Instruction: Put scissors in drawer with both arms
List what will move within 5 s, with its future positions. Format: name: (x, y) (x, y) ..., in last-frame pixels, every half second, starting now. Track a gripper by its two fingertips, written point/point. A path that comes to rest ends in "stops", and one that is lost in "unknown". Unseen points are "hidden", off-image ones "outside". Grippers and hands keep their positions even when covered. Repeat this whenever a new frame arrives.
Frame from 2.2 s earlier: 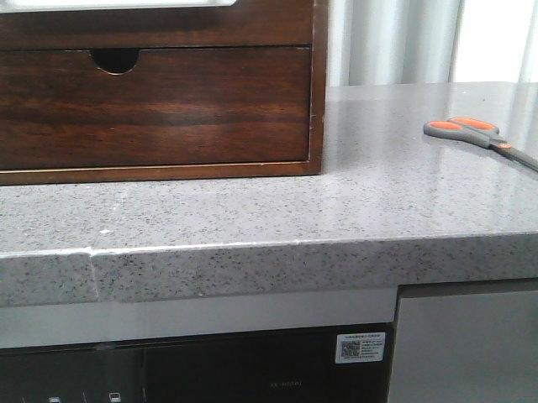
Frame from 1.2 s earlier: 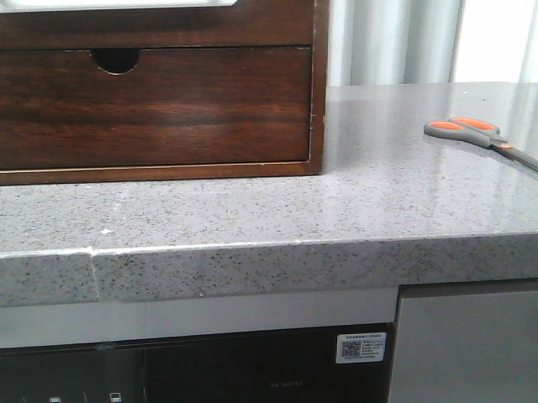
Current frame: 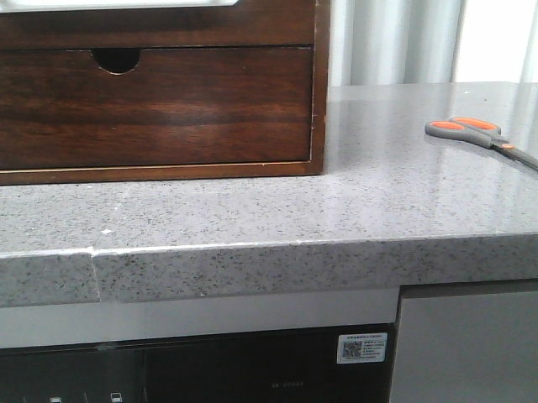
wooden drawer with white handle: (151, 22) (151, 22) (151, 22) (151, 22) (151, 22) (151, 22) (151, 22) (152, 23) (154, 27) (157, 31) (162, 33)

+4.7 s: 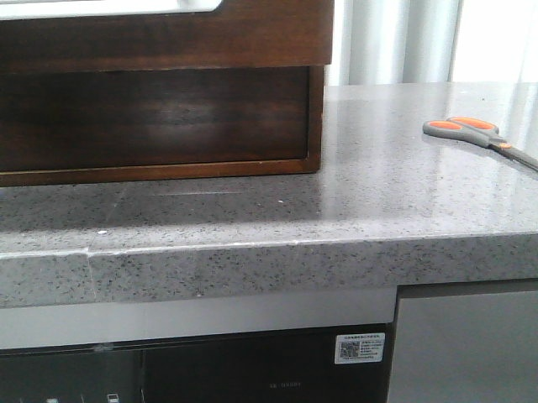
grey and orange scissors: (483, 140) (483, 140) (483, 140) (483, 140) (483, 140) (483, 140) (482, 140) (479, 140) (474, 48) hidden hidden
right gripper: outside outside outside outside (531, 59)/(536, 55) (491, 114)/(533, 109) (480, 149)/(518, 145) (480, 149)/(507, 145) (477, 55)/(499, 54) outside outside

